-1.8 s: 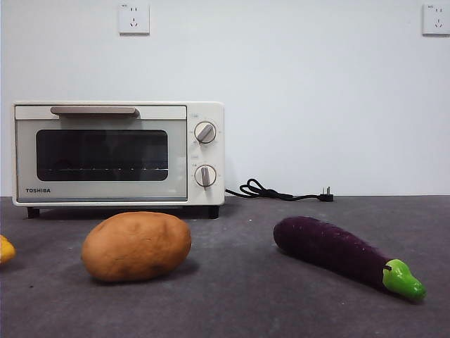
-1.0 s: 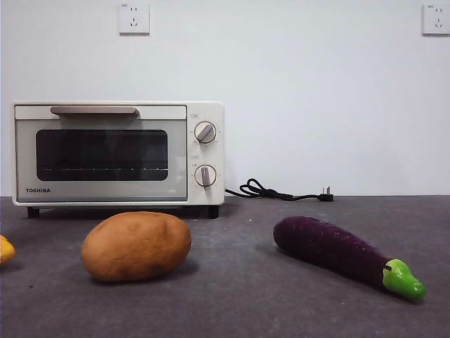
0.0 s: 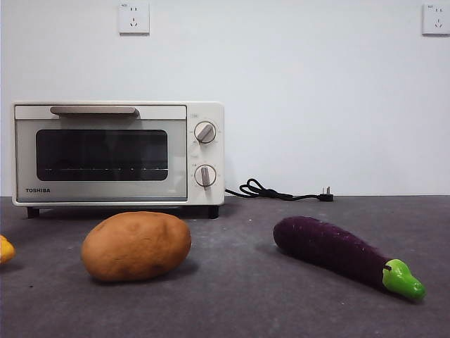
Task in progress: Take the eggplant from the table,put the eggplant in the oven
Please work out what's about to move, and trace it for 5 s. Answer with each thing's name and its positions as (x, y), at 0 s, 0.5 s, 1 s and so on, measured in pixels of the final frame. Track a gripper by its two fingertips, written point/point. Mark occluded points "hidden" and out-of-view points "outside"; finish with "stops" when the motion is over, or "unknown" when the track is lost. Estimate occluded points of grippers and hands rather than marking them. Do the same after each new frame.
toaster oven door: (101, 154) (101, 154) (101, 154) (101, 154) (101, 154) (101, 154) (101, 154) (101, 154) (98, 154) (94, 157) (88, 185)
left gripper: outside (50, 9)/(48, 11) (67, 50)/(65, 53) (77, 88)/(75, 91) (79, 97)/(77, 101) (78, 97)/(76, 101) (80, 102)/(78, 105) (94, 104)/(92, 107) (102, 107)/(100, 110) (111, 116)/(108, 120) (109, 63)/(106, 67)

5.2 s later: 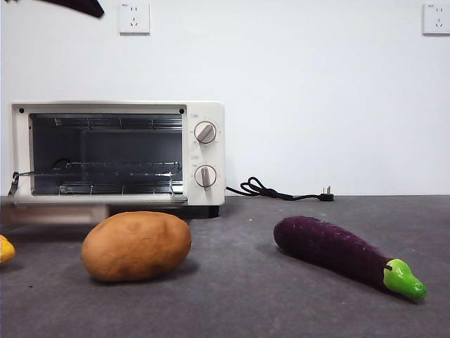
purple eggplant: (345, 255) (345, 255) (345, 255) (345, 255) (345, 255) (345, 255) (344, 255) (340, 255) (255, 119) (159, 70) (85, 97)
right gripper: outside outside (380, 0)/(423, 26) (339, 75)/(399, 109) (338, 188)/(404, 207) (358, 254)/(422, 267) (363, 279)/(406, 276) (368, 282)/(397, 275) (281, 127)/(308, 137) (173, 76)/(196, 103) (80, 98)/(101, 124)

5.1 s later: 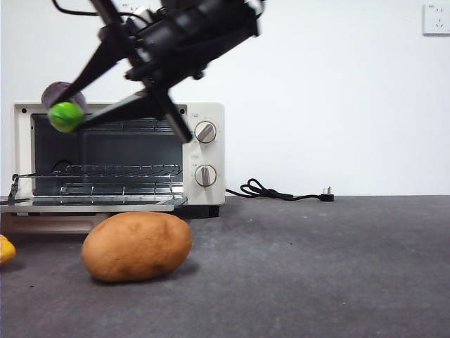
purple eggplant: (64, 105) (53, 122) (102, 141) (125, 137) (127, 150) (127, 162) stops
right gripper: (53, 104)/(74, 130) (33, 119)/(44, 140) (81, 141)/(89, 159) (107, 139)/(114, 155) (110, 134)/(121, 155) (110, 129)/(125, 154) (106, 128)/(121, 154) (95, 124)/(113, 148) outside outside outside

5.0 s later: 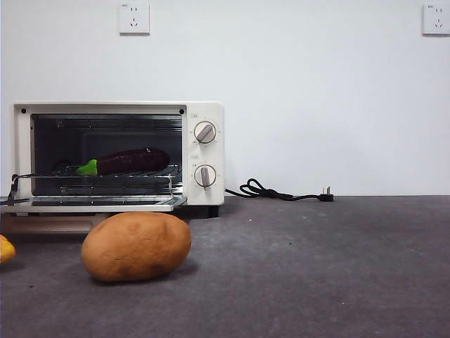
purple eggplant: (127, 162) (127, 162) (127, 162) (127, 162) (127, 162) (127, 162) (127, 162) (127, 162) (129, 158) (134, 153) (138, 155)
toaster oven door: (84, 208) (84, 208) (84, 208) (84, 208) (84, 208) (84, 208) (84, 208) (84, 207) (87, 191) (92, 164) (98, 154)

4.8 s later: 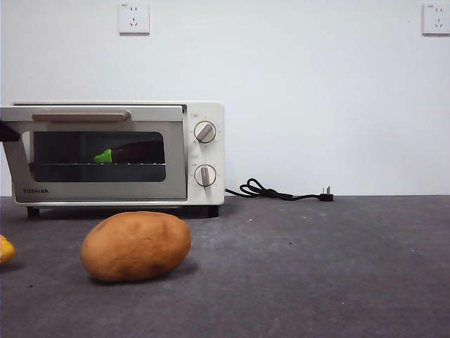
left gripper: (20, 136)/(18, 140) (17, 141)/(15, 145) (18, 104)/(16, 107) (30, 30)/(28, 34) outside outside outside outside outside outside outside

